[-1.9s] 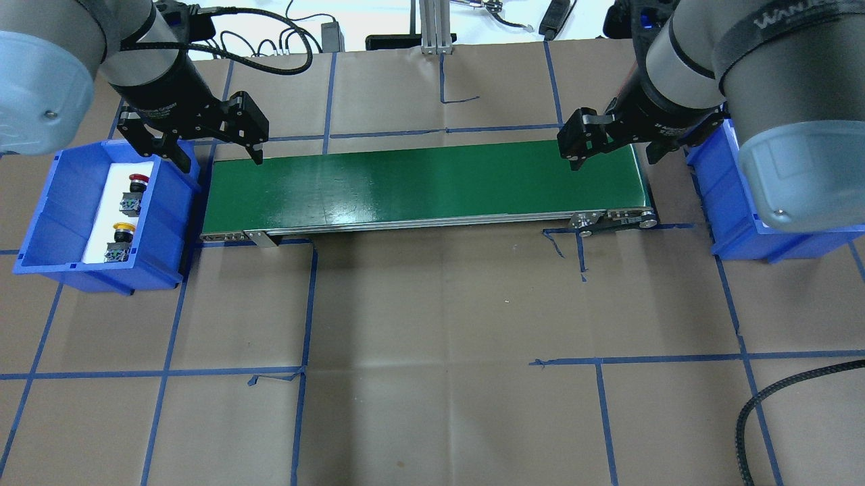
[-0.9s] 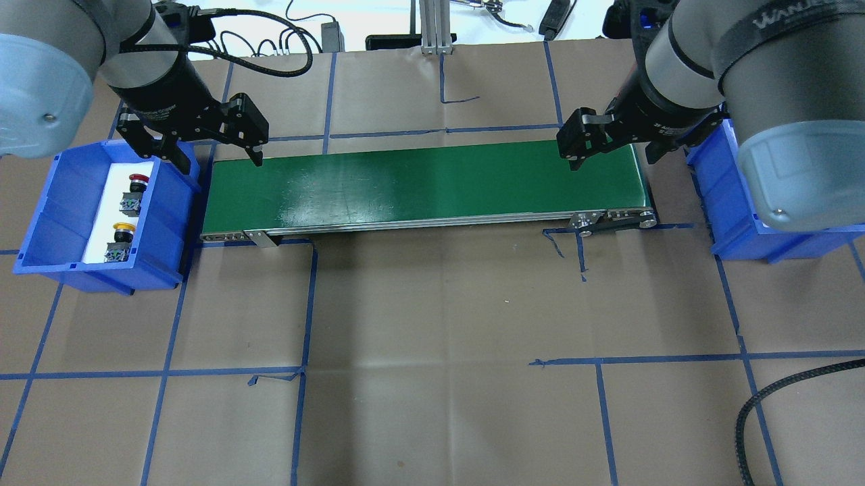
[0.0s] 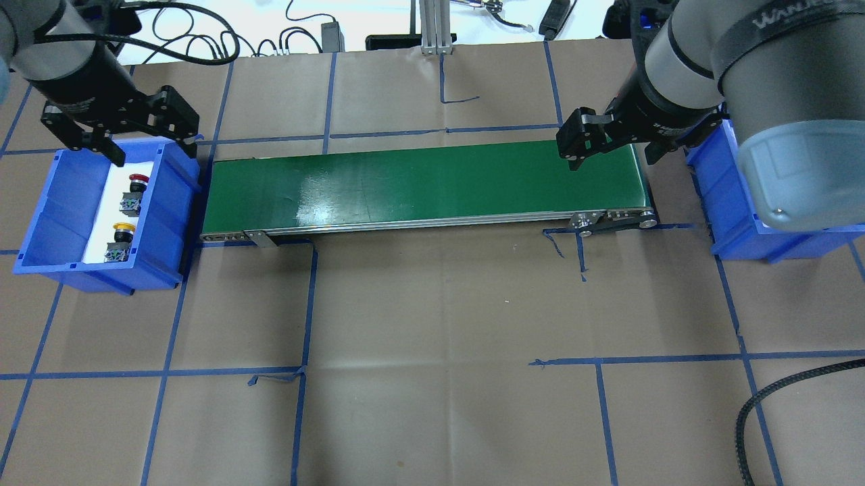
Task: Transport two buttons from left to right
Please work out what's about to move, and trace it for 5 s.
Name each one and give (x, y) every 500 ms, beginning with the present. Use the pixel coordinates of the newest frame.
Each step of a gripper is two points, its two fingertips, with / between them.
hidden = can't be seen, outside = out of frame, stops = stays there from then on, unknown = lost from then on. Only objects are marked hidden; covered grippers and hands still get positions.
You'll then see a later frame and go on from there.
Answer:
yellow-capped push button: (120, 243) (120, 243) (120, 243) (120, 243) (120, 243) (120, 243) (120, 243) (120, 243) (108, 236) (80, 209) (120, 190)
robot's left gripper: (129, 161)/(195, 153) (17, 189)/(79, 181) outside/(49, 205) (31, 226)/(84, 221) (61, 235)/(109, 231) (83, 248)/(129, 245) (96, 257)/(140, 254) (99, 254)/(141, 251) (111, 251)/(132, 250) (80, 219)/(102, 218) (63, 173)/(87, 174)

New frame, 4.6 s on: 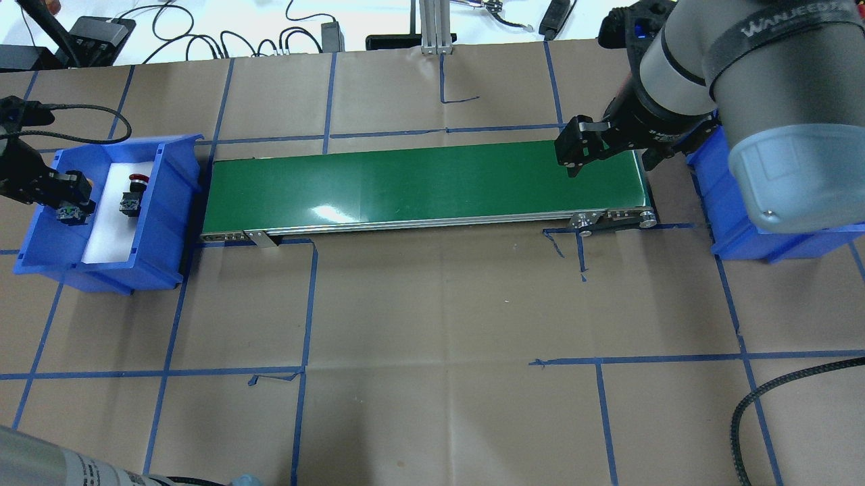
yellow-capped push button: (74, 204) (132, 186) (189, 168) (245, 152) (266, 166) (286, 180) (302, 183) (314, 182) (324, 180) (336, 180) (348, 180)
robot's left gripper: (72, 211)/(94, 210) (69, 166)/(93, 166) (153, 146)/(176, 148) (240, 157)/(263, 157) (275, 179)/(296, 178) (278, 190)/(301, 189) (249, 168)/(297, 165) (215, 131)/(270, 128) (140, 121)/(196, 118) (62, 138)/(117, 134) (40, 156)/(92, 153)

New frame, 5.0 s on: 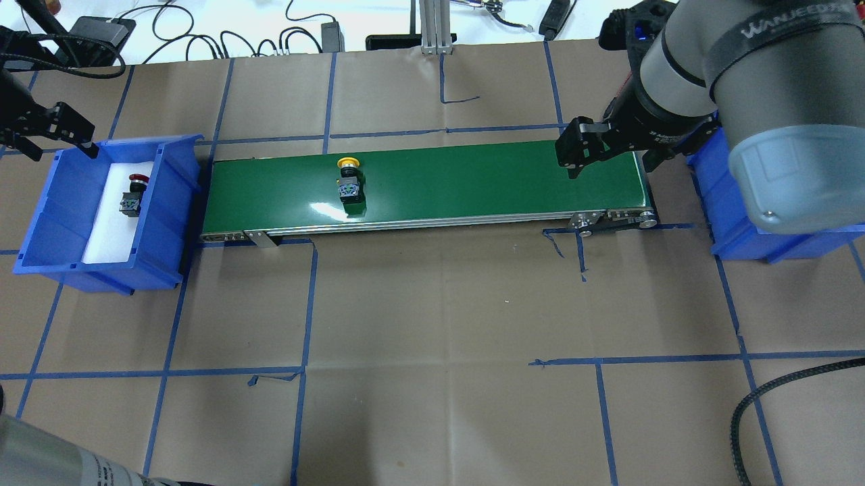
yellow-capped push button: (349, 180) (361, 179) (372, 178) (384, 177) (395, 176) (406, 176) (418, 174) (429, 174) (442, 173) (453, 173) (464, 172)
red-capped push button: (134, 194) (134, 194) (134, 194) (134, 194) (128, 190) (122, 185) (84, 160) (85, 145) (152, 131) (217, 149) (234, 168)
robot's left gripper: (42, 157)/(94, 154) (72, 172)/(119, 170) (100, 191)/(144, 189) (110, 195)/(153, 194) (119, 197)/(152, 195) (118, 186)/(137, 185) (80, 159)/(102, 158) (77, 142)/(99, 141) (147, 129)/(169, 130) (214, 148)/(236, 149) (236, 173)/(257, 173)
robot's right gripper: (573, 170)/(642, 165) (573, 170)/(642, 166) (573, 170)/(642, 166) (573, 171)/(642, 166) (573, 170)/(642, 166) (573, 170)/(642, 166) (573, 171)/(642, 167) (570, 177)/(638, 173) (560, 161)/(623, 156) (553, 164)/(613, 160) (556, 158)/(614, 156)

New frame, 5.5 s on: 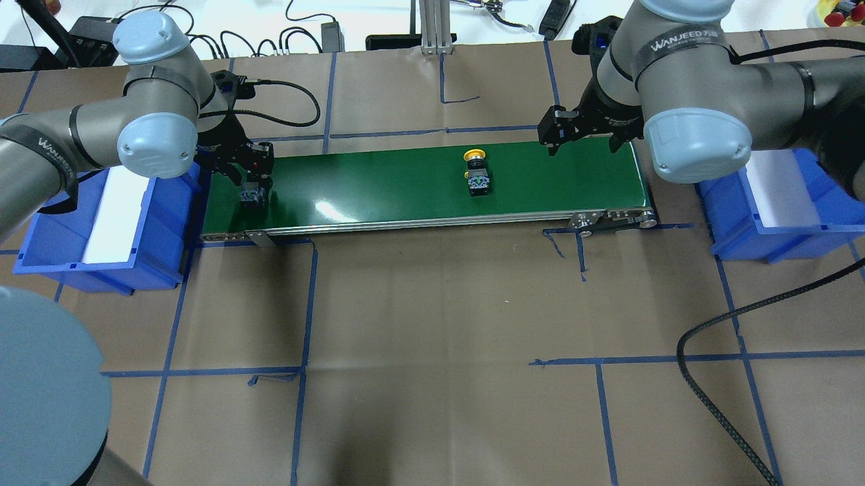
yellow-capped push button: (476, 171) (488, 171) (500, 170) (513, 169) (523, 168) (533, 167) (542, 167) (549, 166) (560, 166) (578, 156) (685, 130)
red-capped push button: (251, 186) (264, 186) (276, 185) (288, 185) (299, 184) (309, 183) (320, 182) (330, 182) (340, 181) (351, 180) (361, 180)
robot's left gripper: (241, 182)/(265, 182) (213, 159)/(262, 159) (182, 138)/(237, 137) (184, 145)/(246, 143) (196, 149)/(260, 148) (198, 150)/(261, 149) (197, 152)/(261, 151) (196, 153)/(261, 152) (199, 170)/(263, 170) stops
robot's right gripper: (554, 149)/(609, 147) (552, 149)/(607, 148) (549, 153)/(604, 152) (546, 155)/(598, 153) (541, 153)/(592, 152) (537, 153)/(586, 153) (535, 164)/(583, 163) (534, 168)/(582, 168) (538, 170)/(579, 170) (561, 163)/(583, 163) (655, 124)/(680, 124)

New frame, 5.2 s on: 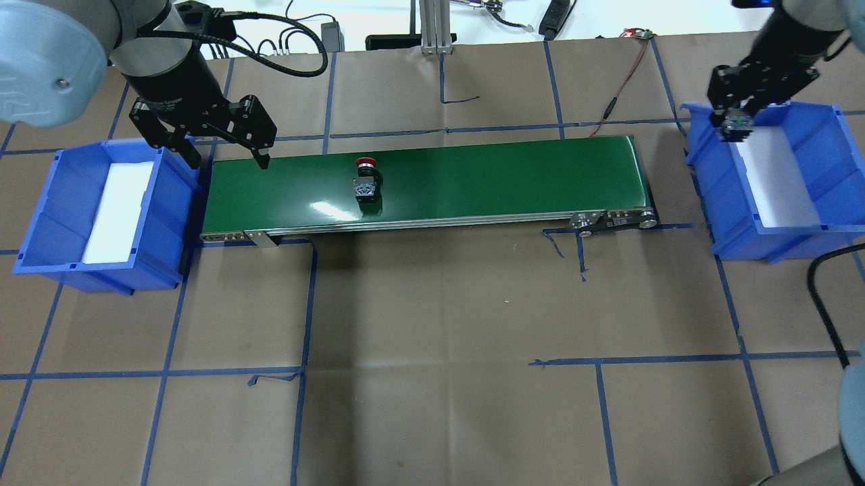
yellow-capped push button: (735, 119) (831, 138) (807, 168) (782, 199) (774, 207) stops
red-capped push button: (365, 180) (374, 178) (385, 178) (396, 177) (405, 177) (414, 176) (424, 175) (433, 174) (442, 174) (452, 173) (463, 173)
robot's right gripper: (717, 122)/(742, 121) (814, 149)/(836, 144) (784, 188)/(804, 183) (764, 216)/(783, 212) (759, 222)/(778, 218) (751, 218)/(794, 211) (757, 210)/(802, 202) (789, 162)/(843, 152) (748, 124)/(813, 123) (650, 127)/(715, 129) (621, 131)/(686, 131)

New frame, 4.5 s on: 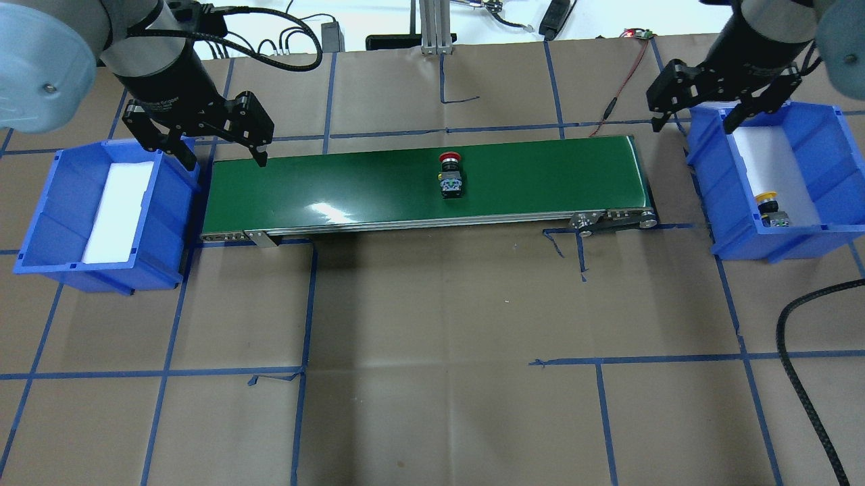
red-capped push button: (451, 173) (462, 173) (471, 172) (482, 171) (493, 171) (504, 170) (514, 170) (526, 169) (536, 168) (547, 167) (557, 168)
robot's right gripper: (658, 126)/(723, 128) (622, 131)/(687, 131) (620, 131)/(685, 132) (620, 132)/(685, 133) (620, 133)/(684, 134) (618, 136)/(682, 136) (605, 140)/(665, 142) (567, 147)/(623, 149) (536, 157)/(587, 158) (530, 166)/(578, 167) (535, 176)/(575, 177)

